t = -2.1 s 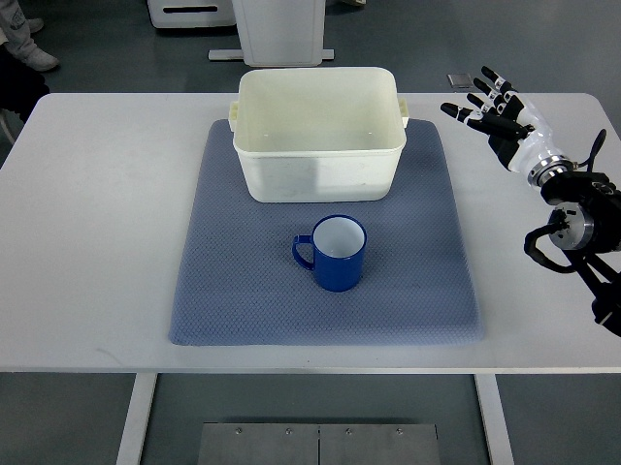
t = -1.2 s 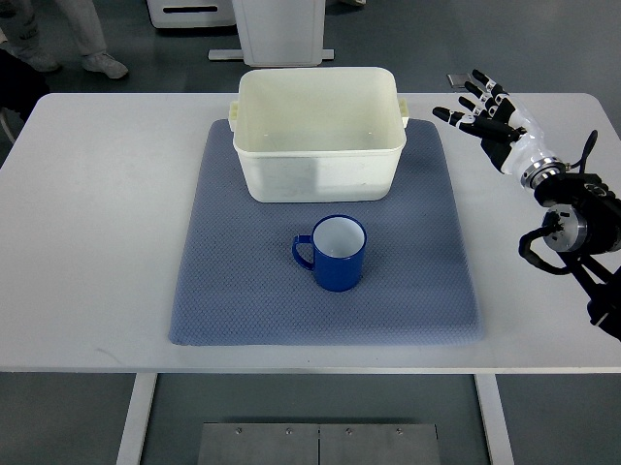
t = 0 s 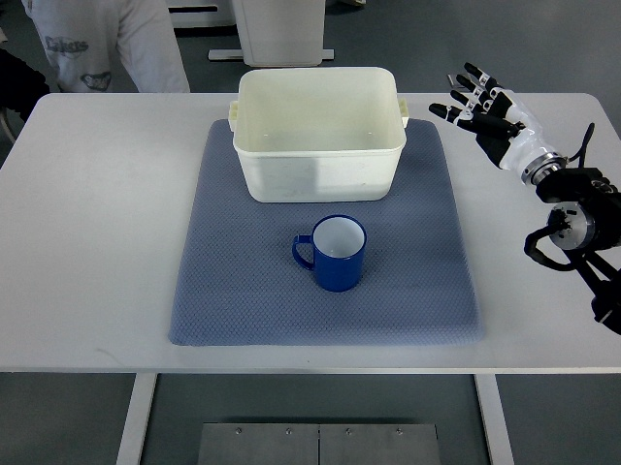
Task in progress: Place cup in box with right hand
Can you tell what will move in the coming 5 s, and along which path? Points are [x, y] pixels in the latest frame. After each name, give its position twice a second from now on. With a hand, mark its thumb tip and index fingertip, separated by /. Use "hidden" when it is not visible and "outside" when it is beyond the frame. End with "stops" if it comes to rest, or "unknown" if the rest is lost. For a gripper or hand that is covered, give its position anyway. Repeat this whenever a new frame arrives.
five-fingered robot hand: [430, 108]/[465, 64] [380, 145]/[398, 80] [331, 181]/[331, 96] [323, 205]/[318, 115] [325, 224]/[320, 136] [324, 235]/[320, 149] [323, 243]/[322, 159] [323, 253]/[322, 171] [323, 262]/[324, 182] [325, 270]/[327, 193] [323, 268]/[323, 199]

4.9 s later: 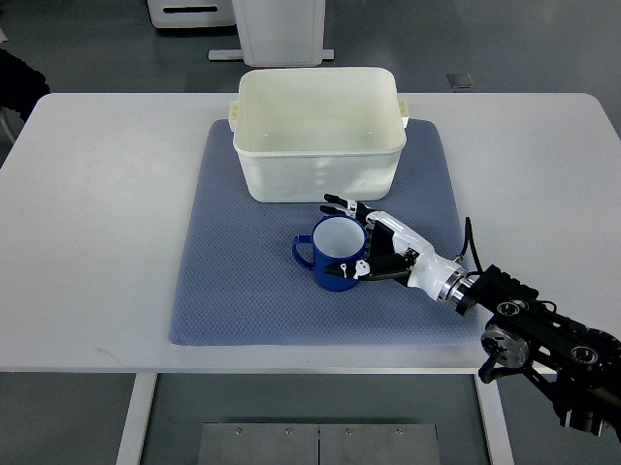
blue mug: [336, 253] [333, 256] [340, 203] [350, 135] [361, 67] [355, 87] [349, 106] [344, 114] [336, 152] [335, 160] [335, 160]
five-fingered robot hand: [324, 270]/[325, 196] [320, 261]/[315, 212] [325, 204]/[321, 158] [332, 135]/[330, 87] [339, 66]/[339, 16] [331, 82]/[340, 39] [323, 97]/[339, 61] [319, 102]/[337, 61] [315, 111]/[350, 47] [355, 95]/[393, 25] [444, 87]/[491, 30]

